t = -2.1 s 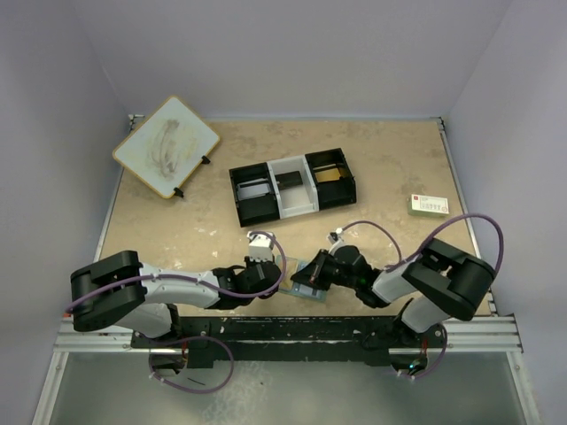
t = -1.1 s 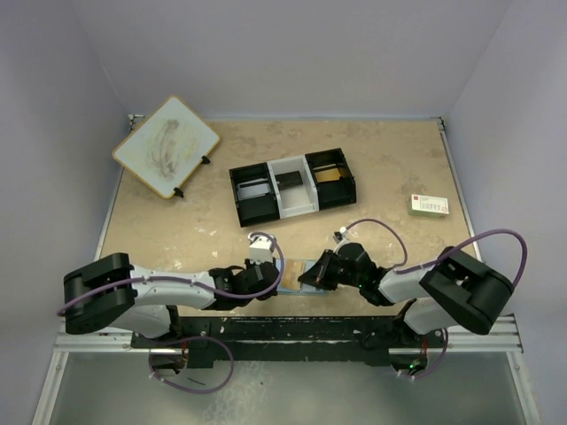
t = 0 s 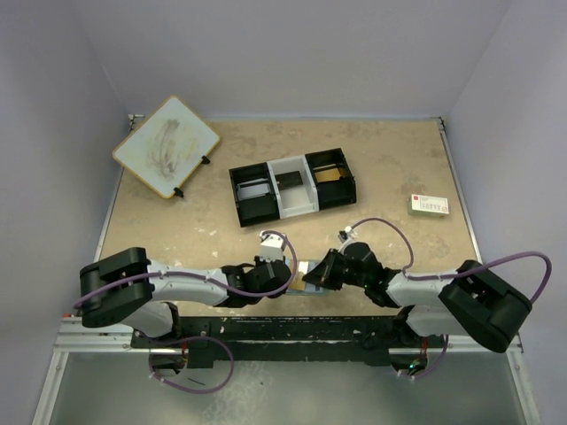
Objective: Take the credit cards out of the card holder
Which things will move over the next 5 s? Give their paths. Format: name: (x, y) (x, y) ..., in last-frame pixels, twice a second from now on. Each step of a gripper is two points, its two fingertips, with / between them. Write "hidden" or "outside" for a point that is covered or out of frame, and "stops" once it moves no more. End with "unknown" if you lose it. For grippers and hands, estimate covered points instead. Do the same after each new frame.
gold credit card: (297, 274) (299, 274) (299, 274) (301, 274) (302, 274) (302, 274) (304, 273) (308, 269) (312, 265) (313, 260) (318, 235)
robot's left gripper: (281, 276)/(284, 276) (283, 276)/(286, 277) (282, 276)/(285, 277) (280, 277)/(284, 278) (293, 277)/(298, 278) (291, 277)/(294, 277) (290, 277)/(293, 278) (288, 277)/(291, 278) (285, 278)/(288, 278) (278, 272)/(290, 274) (247, 252)/(270, 255)
robot's right gripper: (303, 277)/(303, 277) (303, 273)/(305, 275) (304, 273)/(304, 273) (308, 273)/(308, 273) (308, 273)/(308, 273) (304, 274)/(306, 275) (300, 274)/(300, 274) (305, 271)/(305, 271) (313, 265)/(313, 265) (314, 261)/(314, 261) (320, 236)/(320, 236)

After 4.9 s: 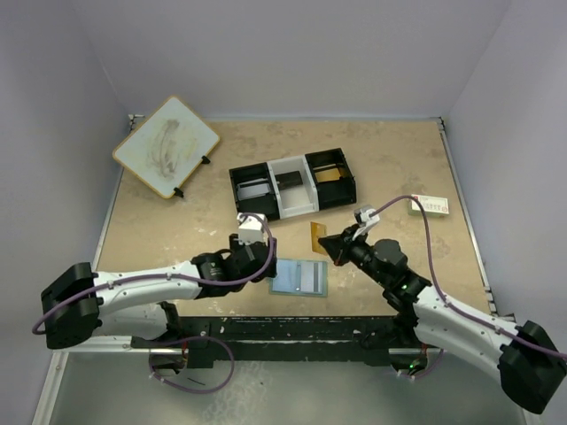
gold credit card: (318, 237) (321, 221) (350, 179) (334, 174) (328, 173) (325, 172) hidden hidden hidden hidden hidden
robot's left gripper: (252, 255)/(275, 258) (211, 219)/(237, 217) (185, 213)/(212, 211) (176, 214)/(204, 210) (175, 213)/(203, 210) (176, 213)/(203, 210) (176, 213)/(204, 210) (177, 213)/(205, 211) (178, 213)/(206, 211) stops
robot's right gripper: (319, 238)/(319, 238) (324, 222)/(324, 222) (363, 180)/(363, 180) (343, 167)/(343, 167) (340, 160)/(340, 160) (334, 165)/(334, 165) (328, 168)/(328, 168) (325, 165)/(325, 165) (322, 171)/(322, 167) (323, 176)/(323, 165) (324, 164)/(327, 150)

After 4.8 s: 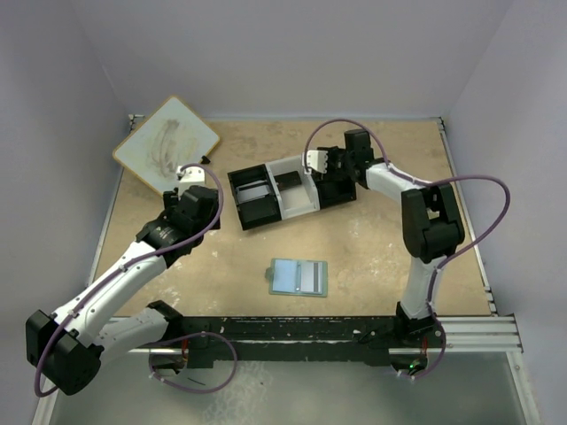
silver credit card: (310, 277) (310, 277) (310, 277) (310, 277) (312, 277) (304, 283) (296, 288) (288, 294) (289, 294) (288, 293) (285, 292)
robot's left gripper: (181, 214)/(209, 213) (184, 215)/(211, 214) (222, 230)/(244, 229) (276, 292)/(294, 296) (278, 286)/(293, 287) (272, 270)/(285, 268) (290, 258)/(303, 258) (263, 252)/(280, 251) (272, 296)/(286, 295) (280, 305)/(292, 303) (267, 291)/(277, 289)
robot's right gripper: (323, 170)/(324, 157) (329, 160)/(342, 147) (314, 230)/(324, 227) (310, 248)/(321, 246) (311, 260)/(318, 258) (306, 280)/(312, 280) (303, 285)/(310, 287) (300, 274)/(306, 273) (287, 279)/(294, 276) (290, 282)/(295, 280) (291, 286)/(295, 285)

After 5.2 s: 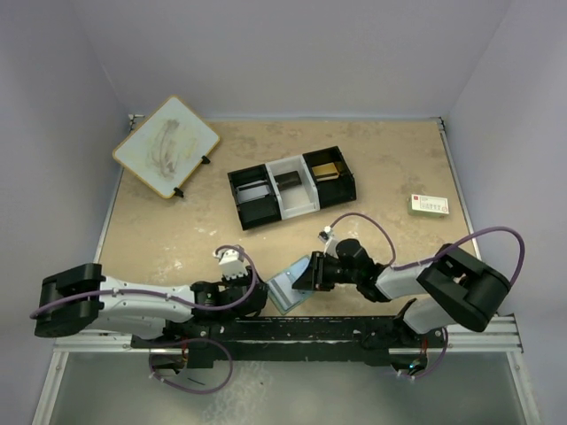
robot's left gripper: (257, 287)/(267, 285) (271, 288)/(280, 287) (275, 289)/(277, 289) (271, 286)/(278, 286) (274, 285)/(281, 285) (274, 289)/(277, 289) (275, 287)/(277, 287) (268, 285)/(272, 285) (253, 279)/(260, 278) (261, 281)/(269, 280) (271, 289)/(281, 288)

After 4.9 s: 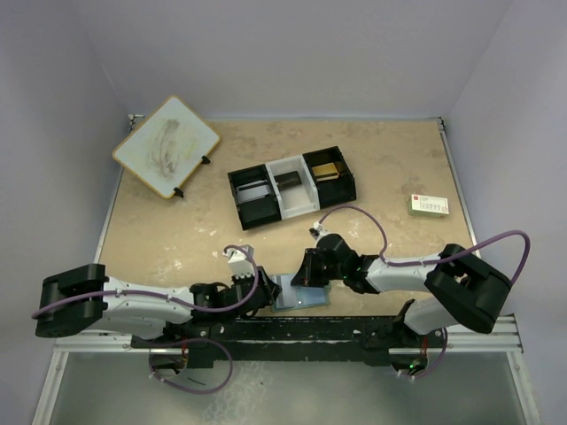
light blue card holder: (299, 291) (299, 291) (299, 291) (299, 291) (301, 291) (305, 290) (310, 290) stops
silver credit card: (286, 291) (286, 291) (286, 291) (287, 291) (289, 289) (296, 286) hidden hidden (300, 290) stops
robot's left gripper: (271, 288)/(280, 287) (275, 289)/(283, 287) (276, 290)/(283, 289) (278, 288)/(284, 288) (285, 284)/(292, 284) (295, 285)/(302, 285) (308, 285)/(316, 285) (313, 290)/(327, 291) (299, 269)/(311, 269) (301, 286)/(312, 287) (307, 288)/(317, 288)
robot's right gripper: (292, 283)/(292, 283) (292, 283)/(292, 283) (292, 283)/(292, 283) (292, 283)/(292, 283) (293, 282)/(293, 282) (298, 283)/(300, 283) (320, 270)/(326, 271) (326, 266)/(333, 268) (313, 279)/(319, 281) (319, 285)/(323, 286) (322, 289)/(324, 290)

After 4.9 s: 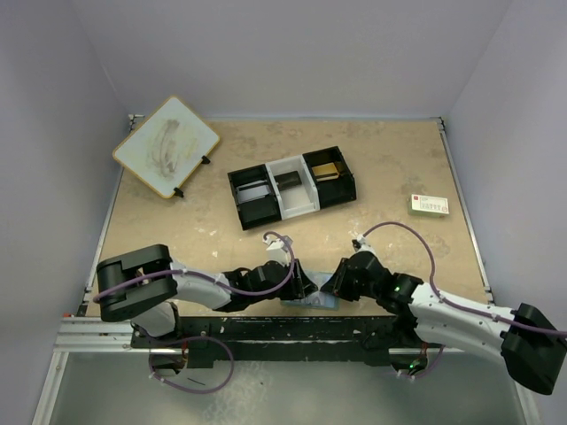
robot's left gripper: (307, 288)/(316, 288) (309, 290)/(313, 289) (309, 287)/(310, 287) (304, 286)/(305, 286) (305, 287)/(305, 286) (306, 289)/(309, 289) (304, 286)/(305, 286) (294, 285)/(295, 285) (294, 284)/(295, 284) (291, 284)/(291, 284) (289, 283)/(289, 282)
robot's right gripper: (322, 289)/(325, 290) (321, 289)/(322, 289) (321, 289)/(322, 289) (318, 287)/(321, 288) (310, 282)/(314, 283) (312, 287)/(314, 288) (313, 288)/(315, 289) (309, 279)/(314, 280) (301, 278)/(306, 280) (299, 281)/(305, 284) (299, 283)/(304, 286)

